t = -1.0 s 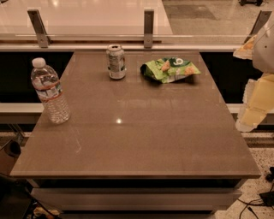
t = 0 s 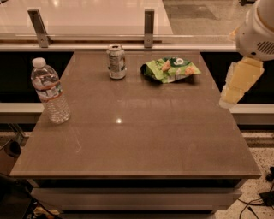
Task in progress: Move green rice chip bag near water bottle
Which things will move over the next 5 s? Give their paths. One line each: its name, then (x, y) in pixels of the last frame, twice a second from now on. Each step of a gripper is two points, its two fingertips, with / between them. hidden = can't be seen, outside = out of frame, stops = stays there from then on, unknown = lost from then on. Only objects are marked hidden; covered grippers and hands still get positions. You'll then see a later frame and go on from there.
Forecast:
robot gripper: (225, 106)/(223, 94) (209, 91)/(209, 81) (194, 84)/(194, 74) (184, 83)/(184, 73) (174, 82)/(175, 72) (167, 84)/(169, 72) (163, 85)/(165, 72) (159, 86)/(163, 72) (158, 86)/(162, 71) (159, 83)/(162, 71) (160, 79)/(162, 72)

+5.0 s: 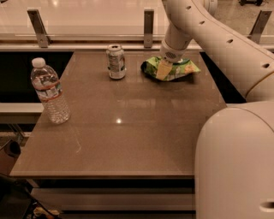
green rice chip bag: (170, 68) (170, 68) (172, 66) (176, 64) (175, 64) (168, 64) (159, 66) (148, 76) (136, 85) (124, 92) (113, 97)
robot gripper: (160, 79)/(162, 72) (160, 78)/(162, 73) (162, 76)/(164, 71) (165, 74)/(167, 69) (164, 74)/(166, 69) (158, 76)/(160, 71) (149, 80)/(152, 74) (138, 90)/(141, 84) (127, 101)/(130, 94) (117, 108)/(119, 102) (107, 114)/(110, 107)

